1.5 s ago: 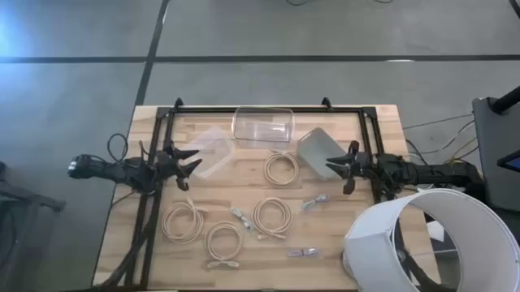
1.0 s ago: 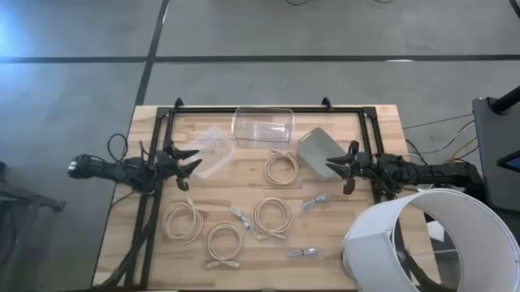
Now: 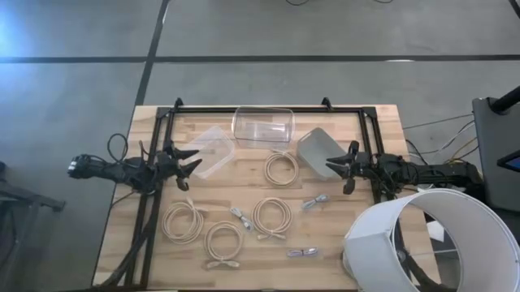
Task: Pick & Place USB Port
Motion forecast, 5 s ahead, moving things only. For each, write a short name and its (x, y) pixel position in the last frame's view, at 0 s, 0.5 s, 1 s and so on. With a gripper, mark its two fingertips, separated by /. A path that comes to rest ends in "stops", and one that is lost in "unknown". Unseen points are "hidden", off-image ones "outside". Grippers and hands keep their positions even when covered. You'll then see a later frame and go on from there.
robot's left gripper: (199, 152)/(202, 160) (199, 152)/(202, 160) (199, 152)/(202, 160) (199, 152)/(202, 160) (199, 152)/(202, 160) (198, 151)/(202, 160) (197, 149)/(201, 157) (195, 149)/(198, 157) (203, 168)/(204, 177) (199, 194)/(199, 202) (194, 204)/(193, 212)
robot's right gripper: (326, 164)/(326, 161) (326, 163)/(326, 161) (326, 164)/(326, 160) (326, 163)/(326, 161) (326, 164)/(326, 160) (326, 163)/(326, 161) (326, 164)/(326, 160) (332, 153)/(333, 150) (331, 147)/(333, 140) (313, 136)/(316, 130) (301, 135)/(304, 128)

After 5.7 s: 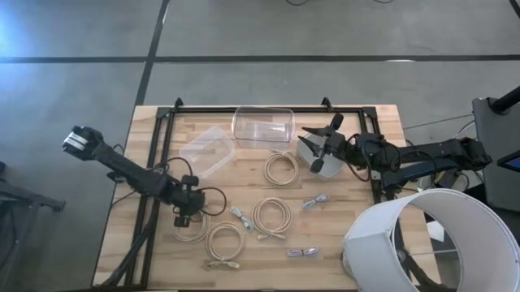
coiled beige cable: (190, 222) (195, 197) (200, 172) (205, 147) (204, 152) stops
robot's left gripper: (199, 205)/(198, 210) (212, 180)/(212, 184) (209, 135)/(211, 138) (194, 132)/(197, 135) (192, 135)/(198, 142) (205, 130)/(210, 138) (229, 164)/(230, 174) (232, 198)/(231, 208) (237, 208)/(236, 217) (235, 221)/(236, 230) (233, 223)/(233, 231)
robot's right gripper: (299, 135)/(302, 128) (299, 135)/(302, 128) (299, 135)/(302, 128) (299, 135)/(302, 129) (298, 136)/(300, 130) (288, 142)/(290, 136) (280, 151)/(282, 146) (278, 164)/(279, 159) (278, 163)/(279, 158) (280, 166)/(281, 161) (283, 169)/(284, 163)

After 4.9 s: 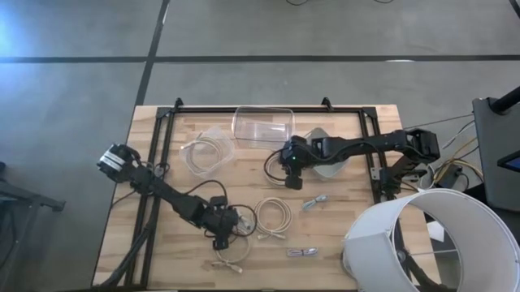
coiled beige cable: (232, 247) (232, 238) (230, 203) (222, 157) (214, 142) (212, 140) (209, 139) (206, 139) (206, 141) (207, 143) (209, 144)
robot's left gripper: (233, 223)/(234, 232) (235, 220)/(235, 222) (229, 180)/(230, 182) (207, 136)/(210, 137) (200, 126)/(202, 127) (201, 128)/(203, 129) (194, 126)/(196, 127) (190, 129)/(192, 130) (194, 135)/(200, 139) (198, 130)/(204, 135) (211, 140)/(216, 146)
robot's right gripper: (283, 169)/(283, 163) (283, 169)/(284, 164) (283, 171)/(284, 166) (283, 172)/(284, 166) (283, 172)/(284, 166) (284, 172)/(285, 167) (286, 173)/(287, 168) (287, 174)/(287, 169) (285, 173)/(286, 168) (285, 174)/(286, 168) (278, 179)/(278, 174)

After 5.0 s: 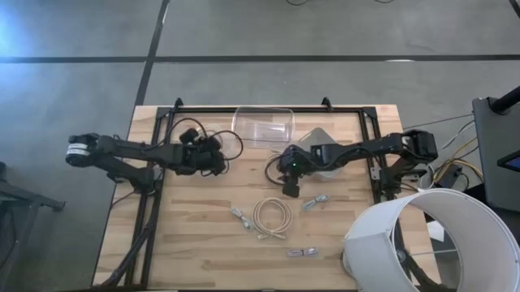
coiled beige cable: (281, 168) (281, 168) (280, 168) (276, 165) (267, 154) (263, 123) (264, 127) stops
robot's left gripper: (211, 140)/(216, 146) (218, 148)/(223, 155) (218, 148)/(222, 155) (218, 148)/(222, 155) (216, 150)/(220, 156) (216, 150)/(221, 156) (217, 150)/(221, 156) (217, 150)/(221, 156) (217, 150)/(221, 156) (218, 152)/(222, 157) (221, 154)/(225, 159)
robot's right gripper: (278, 179)/(278, 174) (275, 184)/(275, 179) (272, 185)/(273, 180) (274, 182)/(274, 182) (263, 170)/(263, 169) (260, 141)/(261, 141) (262, 143)/(262, 143) (263, 141)/(264, 138) (260, 137)/(262, 132) (264, 148)/(265, 142) (269, 187)/(268, 180)

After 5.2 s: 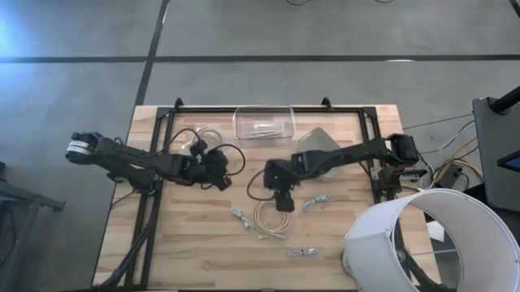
coiled beige cable: (272, 217) (272, 217) (272, 217) (272, 217) (266, 202) (261, 182) (259, 140) (257, 99) (257, 107) (257, 114) (257, 116)
robot's right gripper: (272, 197)/(272, 190) (276, 202)/(276, 195) (274, 201)/(275, 195) (272, 204)/(273, 197) (266, 199)/(266, 199) (256, 169)/(256, 168) (261, 124)/(261, 123) (267, 84)/(268, 83) (263, 93)/(264, 92) (262, 100)/(263, 98) (264, 103)/(266, 97)

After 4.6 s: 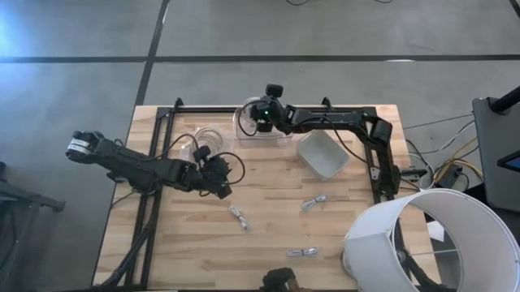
small bundled grey USB cable: (315, 202) (315, 202) (315, 202) (315, 202) (315, 202) (315, 201) (309, 199) (302, 183) (311, 155) hidden hidden
robot's left gripper: (228, 163)/(231, 168) (228, 163)/(231, 168) (229, 169)/(231, 174) (235, 185)/(236, 191) stops
robot's right gripper: (262, 102)/(263, 98) (266, 102)/(267, 96) (268, 120)/(270, 115) (283, 162)/(284, 157) (312, 196)/(311, 191) (319, 202)/(318, 197) (316, 201)/(316, 200) (301, 187)/(301, 187) (319, 154)/(319, 153) (317, 156)/(317, 155) (315, 157)/(315, 154)

